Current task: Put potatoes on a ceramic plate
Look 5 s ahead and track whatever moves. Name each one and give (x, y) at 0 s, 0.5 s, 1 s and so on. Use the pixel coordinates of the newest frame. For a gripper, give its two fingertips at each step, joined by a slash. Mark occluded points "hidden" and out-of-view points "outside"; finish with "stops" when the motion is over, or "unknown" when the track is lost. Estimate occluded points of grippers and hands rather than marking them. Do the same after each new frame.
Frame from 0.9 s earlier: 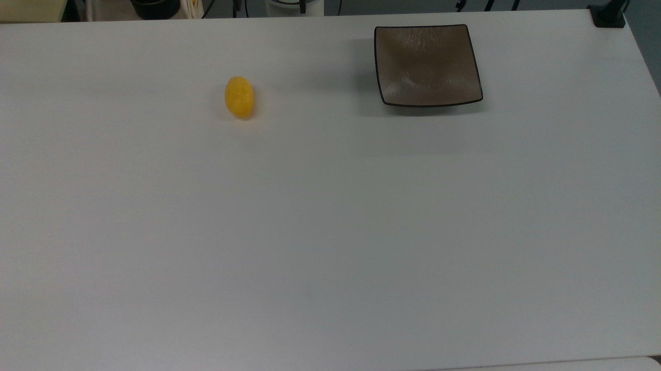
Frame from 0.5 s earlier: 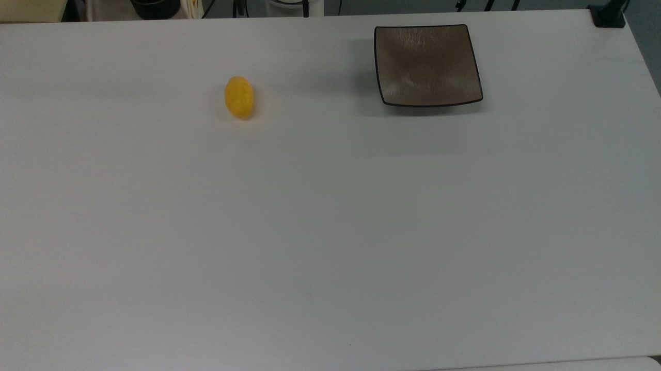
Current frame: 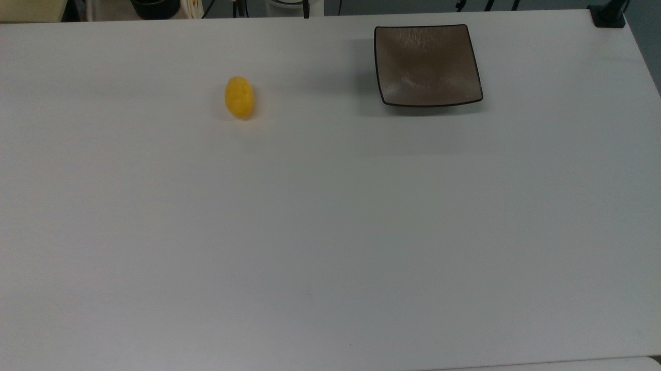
yellow potato: (240, 98) (240, 98) (240, 98) (240, 98) (240, 98) (240, 98) (240, 98) (240, 98) (240, 98) (239, 95) (231, 79)
gripper: (244, 11)/(303, 12) (244, 11)/(303, 12) (256, 16)/(314, 16) outside/(314, 0) outside (226, 27)/(272, 32) (222, 64)/(266, 66) (220, 92)/(263, 93) (224, 110)/(263, 111) (230, 114)/(255, 114) (217, 92)/(245, 93)

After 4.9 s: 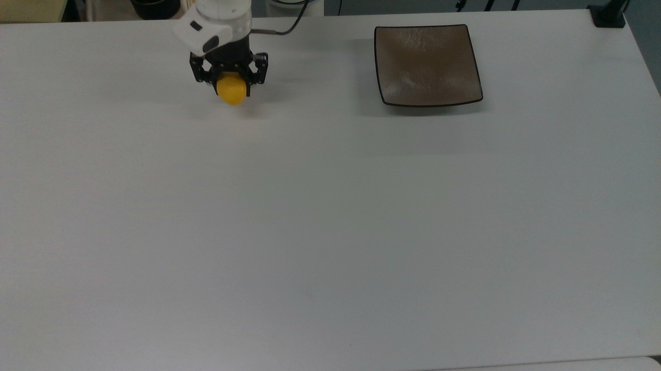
yellow potato: (231, 85) (230, 37) (278, 18) (359, 8) (415, 21) (430, 46) (430, 61) stops
gripper: (219, 99)/(247, 99) (216, 46)/(247, 47) (257, 29)/(290, 27) (348, 18)/(380, 14) (404, 24)/(433, 22) (415, 60)/(442, 58) (416, 73)/(443, 71) (409, 70)/(451, 69) (359, 38)/(409, 46) (294, 9)/(346, 23) (254, 17)/(311, 16)

